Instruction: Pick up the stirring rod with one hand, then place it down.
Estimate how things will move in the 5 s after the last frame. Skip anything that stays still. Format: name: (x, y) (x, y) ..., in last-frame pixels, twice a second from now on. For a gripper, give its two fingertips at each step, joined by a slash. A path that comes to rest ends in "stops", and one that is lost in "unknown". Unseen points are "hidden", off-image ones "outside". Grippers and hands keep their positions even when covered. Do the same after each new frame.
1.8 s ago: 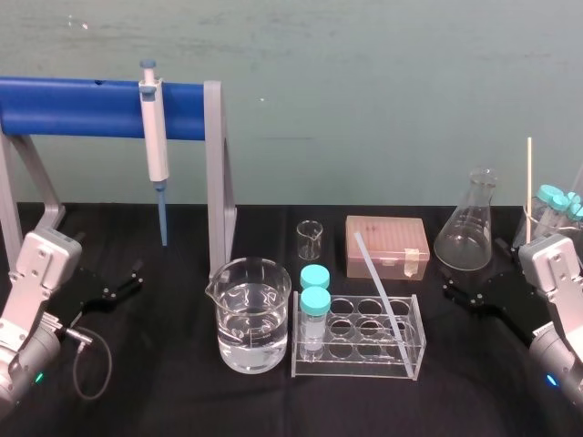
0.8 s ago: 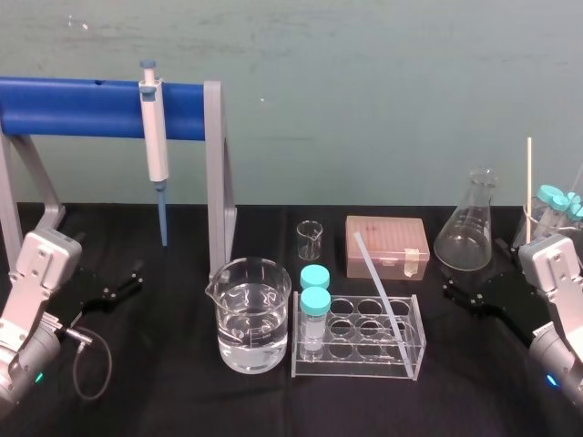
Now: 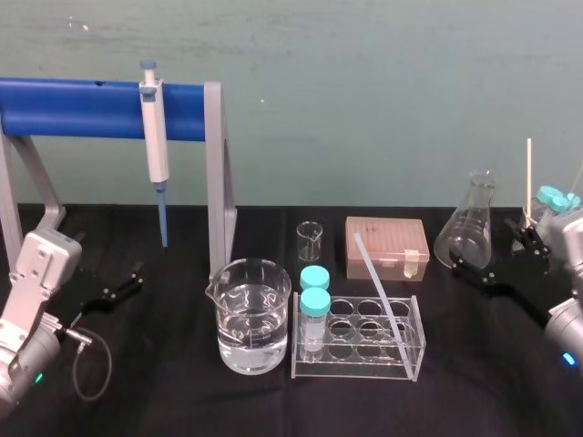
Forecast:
white plastic stirring rod: (385, 304) (385, 304) (385, 304) (385, 304) (385, 304) (385, 304) (387, 303) (388, 298) (392, 274) (399, 271) (412, 206)
robot's right gripper: (449, 247)/(500, 223) (425, 234)/(464, 216) (366, 274)/(399, 245) (345, 284)/(377, 254) (344, 282)/(377, 253) (351, 275)/(370, 258) (362, 269)/(366, 265) (363, 265)/(366, 262) (376, 238)/(379, 235) (385, 240)/(388, 236) (403, 172)/(407, 168)

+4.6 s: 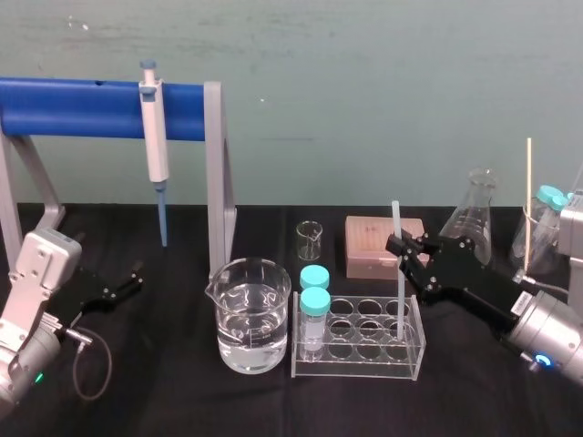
white plastic stirring rod: (400, 270) (414, 190) (423, 168) (419, 173) (419, 176) (419, 177) (417, 179) (415, 181) (415, 182) (414, 183) (412, 194)
robot's right gripper: (386, 238)/(389, 235) (407, 155)/(411, 152) (414, 133)/(418, 130) (411, 139)/(415, 135) (411, 142)/(414, 139) (410, 142)/(414, 139) (407, 145)/(411, 142) (407, 146)/(411, 143) (407, 147)/(410, 144) (406, 147)/(409, 144) (404, 152)/(407, 148)

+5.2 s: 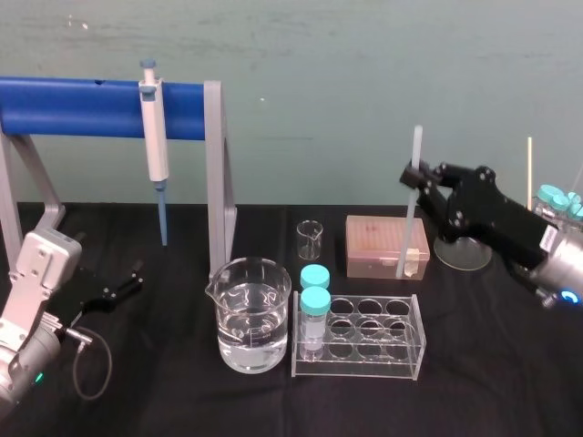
white plastic stirring rod: (411, 202) (411, 254) (407, 266) (400, 284) (397, 300) (395, 301) (386, 305) stops
robot's right gripper: (402, 171)/(405, 167) (400, 221)/(402, 217) (396, 234)/(398, 230) (386, 256)/(389, 252) (382, 272)/(385, 268) (383, 272)/(386, 268) (373, 278)/(388, 257) (378, 266)/(411, 231) (421, 260)/(466, 244) stops

